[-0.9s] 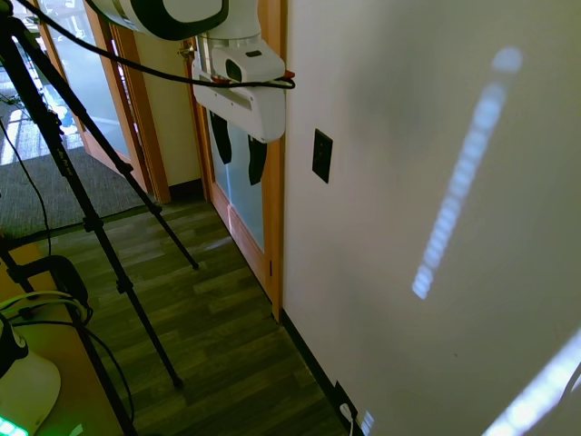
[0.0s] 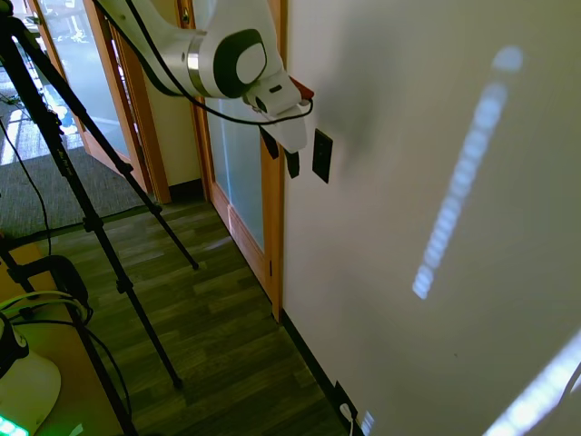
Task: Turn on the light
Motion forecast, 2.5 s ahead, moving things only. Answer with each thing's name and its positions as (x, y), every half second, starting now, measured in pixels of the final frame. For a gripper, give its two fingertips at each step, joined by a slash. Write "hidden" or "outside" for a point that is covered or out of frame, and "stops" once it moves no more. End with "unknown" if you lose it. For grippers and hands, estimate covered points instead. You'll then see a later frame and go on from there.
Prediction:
robot gripper: (275, 158)/(293, 177) (295, 160)/(307, 172) (315, 163)/(320, 167) (316, 161)/(321, 165) stops

